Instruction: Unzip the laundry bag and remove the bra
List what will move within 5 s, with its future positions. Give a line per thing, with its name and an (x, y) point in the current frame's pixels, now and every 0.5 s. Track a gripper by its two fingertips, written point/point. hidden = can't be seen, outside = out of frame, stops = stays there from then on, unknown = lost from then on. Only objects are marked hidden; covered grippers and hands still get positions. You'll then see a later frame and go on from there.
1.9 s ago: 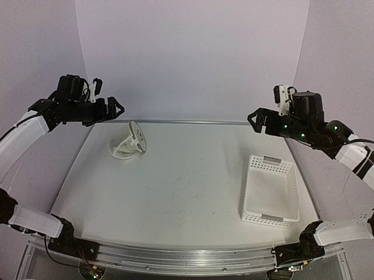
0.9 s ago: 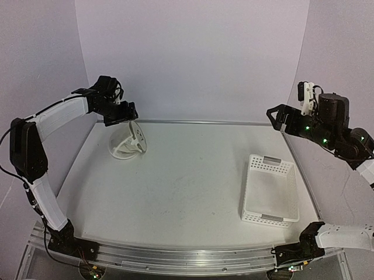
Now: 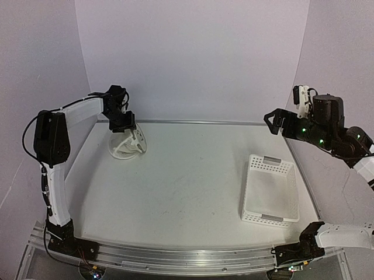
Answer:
white mesh laundry bag: (129, 142) (131, 142) (133, 143) (139, 145) (146, 149) (147, 144) (144, 140) (145, 137) (149, 139) (158, 149) (157, 153)
robot's left gripper: (124, 131)/(135, 129) (132, 132)/(133, 132) (132, 135)/(132, 135) (133, 131)/(134, 131) (138, 132)/(138, 132) (136, 127)/(136, 126) (132, 123)/(132, 122) (132, 121)/(132, 120) (132, 127)/(132, 126) (134, 146)/(133, 131) (138, 158)/(139, 143)
robot's right gripper: (265, 117)/(287, 123) (261, 123)/(282, 128) (247, 138)/(265, 139) (229, 144)/(243, 150) (199, 148)/(212, 160) (178, 132)/(186, 150) (161, 125)/(165, 143) (156, 128)/(158, 140) (157, 133)/(157, 134) (162, 140)/(162, 141) (158, 143)/(159, 143)

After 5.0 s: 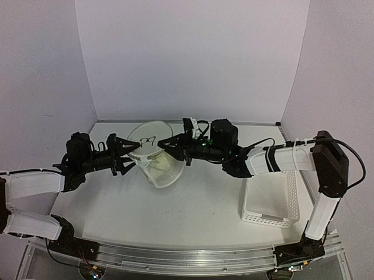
white mesh laundry bag: (157, 153) (150, 163) (145, 171) stops
robot's left gripper: (139, 158)/(139, 144) (139, 157)/(139, 156) (139, 161)/(139, 160) (138, 160)/(138, 160) (138, 160)/(138, 160) (136, 157)/(136, 156) stops
robot's right gripper: (158, 144)/(159, 145) (158, 158)/(159, 159) (162, 169)/(167, 173) (168, 178)/(175, 178) (159, 172)/(166, 170) (151, 175)/(158, 171) (148, 176)/(155, 171) (147, 180)/(154, 175) (153, 181)/(161, 176) (151, 176)/(157, 172) (150, 175)/(155, 172)

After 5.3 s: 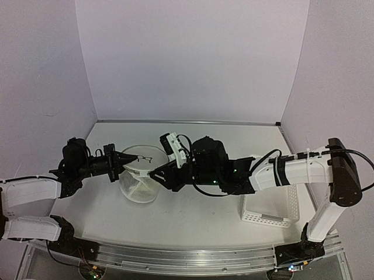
white mesh laundry bag: (143, 173) (143, 173) (143, 173) (143, 173) (143, 173) (143, 173) (144, 173) (148, 170) (154, 170) (161, 173) (165, 176)
robot's left gripper: (136, 157)/(136, 157) (136, 157)/(136, 157) (136, 157)/(136, 157) (136, 157)/(136, 157) (136, 157)/(136, 157) (136, 157)/(136, 157) (137, 158)/(137, 157) (141, 156)/(141, 155) (147, 156)/(147, 155) (153, 161)/(153, 161) (161, 162)/(161, 160)
robot's right gripper: (150, 175)/(155, 172) (153, 179)/(158, 176) (152, 177)/(156, 174) (151, 177)/(155, 175) (151, 179)/(154, 177) (152, 179)/(153, 178) (153, 178)/(154, 177) (165, 179)/(166, 179) (177, 179)/(178, 179) (190, 181)/(191, 180) (191, 186)/(192, 186)

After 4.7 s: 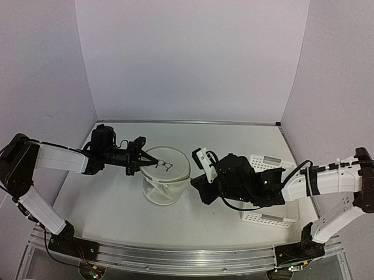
white mesh laundry bag: (165, 174) (166, 177) (166, 180) (160, 181) (160, 181) (161, 181) (161, 182) (161, 181) (165, 178) (172, 175) (173, 172)
robot's left gripper: (157, 162)/(157, 161) (163, 161)/(164, 156) (150, 160)/(153, 152) (133, 168)/(138, 157) (131, 185)/(136, 170) (142, 185)/(147, 173) (148, 176)/(148, 175) (149, 173)/(149, 173) (155, 168)/(155, 168) (162, 166)/(162, 166) (166, 156)/(167, 155)
robot's right gripper: (192, 182)/(193, 181) (190, 192)/(191, 191) (183, 193)/(184, 193) (172, 189)/(172, 189) (155, 188)/(156, 188) (152, 190)/(152, 190) (154, 193)/(154, 192) (171, 194)/(171, 194) (192, 187)/(193, 186) (202, 183)/(203, 183) (191, 190)/(192, 190)

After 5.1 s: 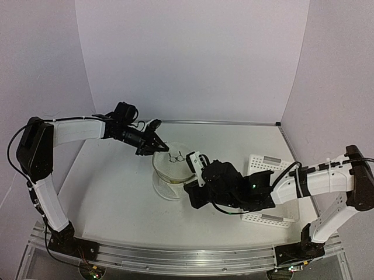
white mesh laundry bag: (174, 171) (166, 169) (161, 169) (159, 169) (159, 169) (160, 170) (162, 172) (171, 174) (177, 173) (180, 173) (181, 176)
robot's left gripper: (167, 151)/(168, 149) (146, 146)/(153, 140) (132, 160)/(142, 149) (138, 180)/(145, 164) (146, 176)/(151, 161) (150, 174)/(152, 168) (152, 171)/(153, 171) (160, 169)/(160, 169) (165, 163)/(165, 163) (161, 150)/(163, 147) (145, 149)/(153, 142)
robot's right gripper: (185, 188)/(186, 187) (177, 183)/(178, 183) (168, 180)/(169, 179) (161, 179)/(162, 179) (161, 179)/(162, 179) (162, 181)/(163, 180) (170, 186)/(171, 185) (193, 183)/(194, 182) (206, 173)/(207, 172) (196, 179)/(197, 178) (185, 186)/(186, 185)

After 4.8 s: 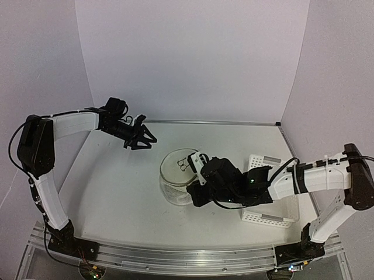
robot's left gripper: (152, 146)/(157, 141) (142, 154)/(151, 145) (150, 179)/(157, 166) (160, 173)/(165, 158) (163, 177)/(167, 161) (164, 182)/(167, 166) (170, 176)/(171, 169) (171, 170)/(171, 169) (168, 172)/(168, 171) (169, 170)/(169, 170) (168, 168)/(168, 168)
robot's right gripper: (189, 189)/(189, 188) (180, 181)/(181, 181) (174, 176)/(175, 176) (173, 175)/(174, 175) (176, 178)/(177, 178) (177, 178)/(178, 178) (181, 178)/(182, 178) (184, 181)/(184, 181) (201, 184)/(202, 184) (212, 179)/(213, 179) (212, 187)/(212, 186)

